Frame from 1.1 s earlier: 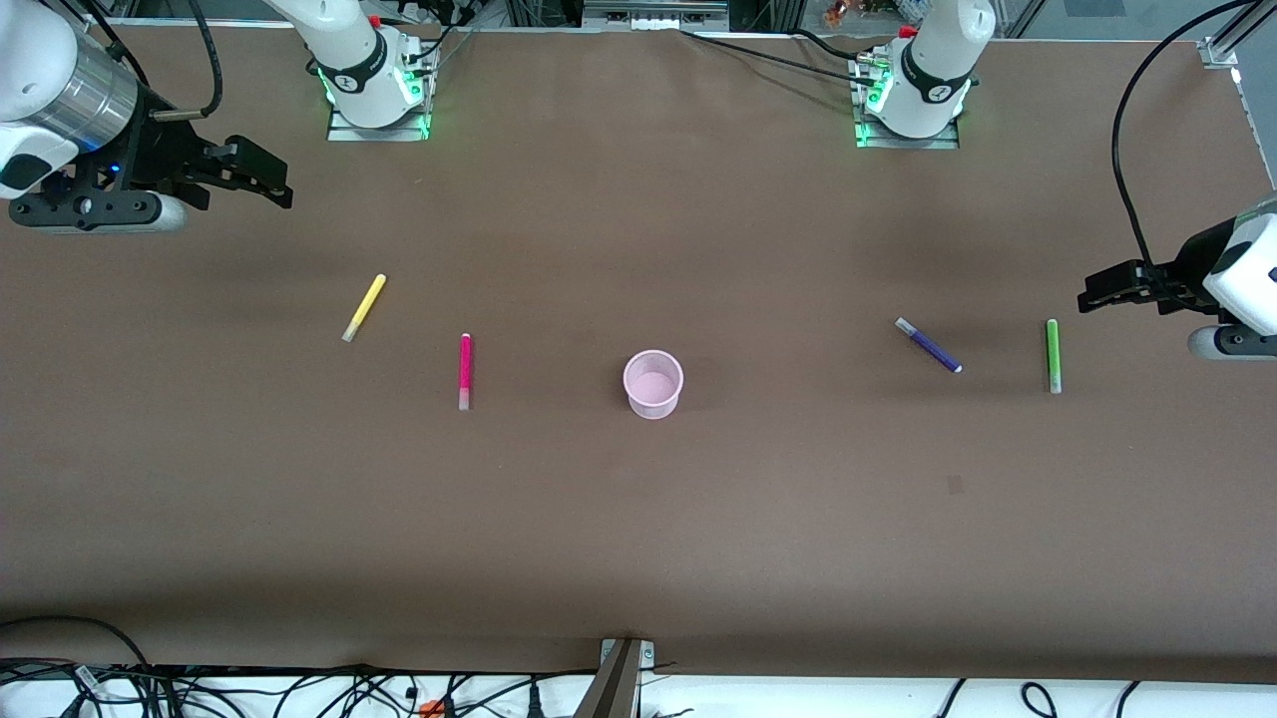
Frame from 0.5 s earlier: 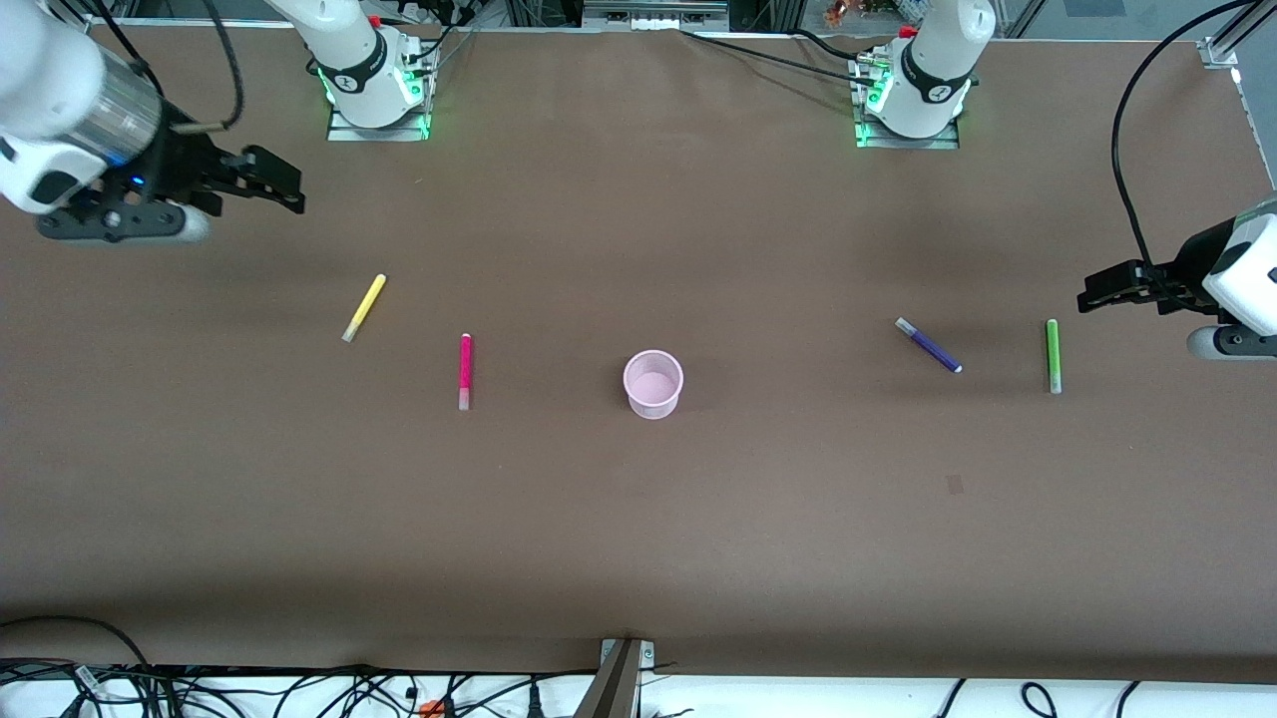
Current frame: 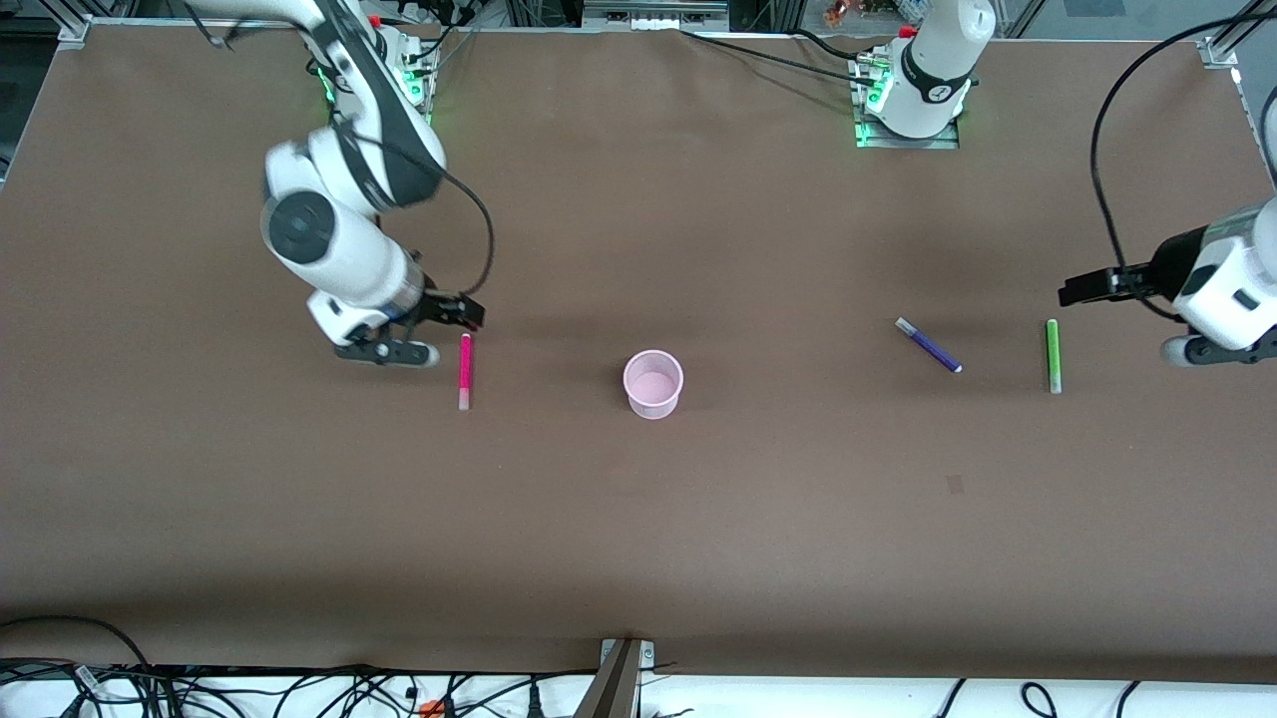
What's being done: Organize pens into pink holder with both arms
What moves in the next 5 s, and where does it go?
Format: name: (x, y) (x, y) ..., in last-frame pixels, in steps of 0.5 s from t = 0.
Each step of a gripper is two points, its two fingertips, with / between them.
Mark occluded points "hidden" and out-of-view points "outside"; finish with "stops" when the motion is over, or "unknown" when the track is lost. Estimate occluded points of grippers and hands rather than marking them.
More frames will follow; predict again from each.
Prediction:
pink pen: (465, 371) (465, 371) (468, 366) (515, 343) (596, 331) (630, 359) (657, 382) stops
purple pen: (928, 345) (928, 345) (928, 345) (928, 345) (933, 349) (949, 359) (952, 373) (894, 401) (777, 417) (701, 396) (676, 391)
robot's left gripper: (1064, 297)/(1133, 291) (999, 343)/(1049, 316) (948, 359)/(983, 323) (918, 362)/(950, 329) (918, 357)/(936, 339) (932, 361)/(938, 354) (958, 383)/(963, 375) (892, 413)/(896, 402) (772, 428)/(775, 418) (694, 402)/(699, 393) (673, 397)/(680, 390)
robot's right gripper: (412, 320)/(468, 325) (439, 351)/(480, 356) (458, 358)/(468, 360) (507, 321)/(516, 324) (627, 309)/(633, 316) (682, 319)/(686, 328) (669, 336)/(682, 364) (541, 342)/(582, 378) (338, 294)/(404, 301) (179, 226)/(257, 223) (167, 230)/(248, 227)

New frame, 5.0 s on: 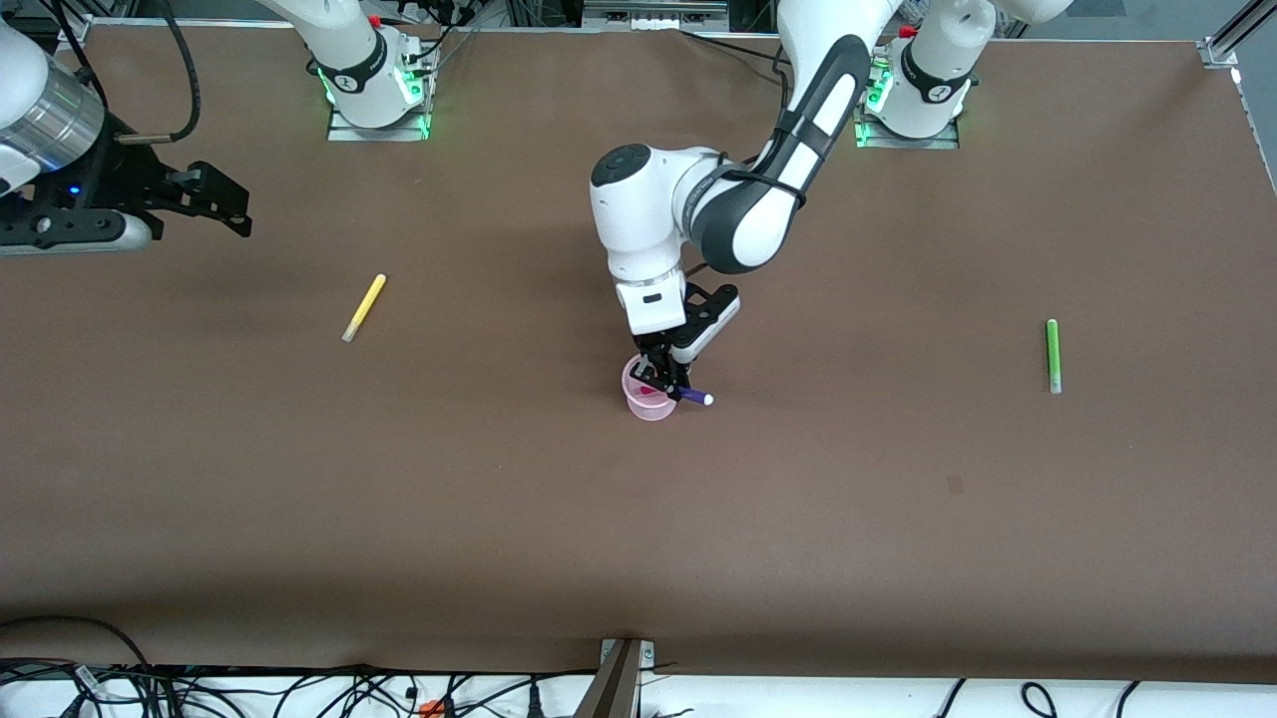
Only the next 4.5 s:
robot's left gripper: (672, 397)/(679, 390) (667, 396)/(674, 389) (663, 394)/(670, 387) (656, 400)/(676, 380) (681, 429)/(711, 390) (801, 408)/(841, 362) (978, 344)/(1045, 313) (1050, 305)/(1126, 300) stops

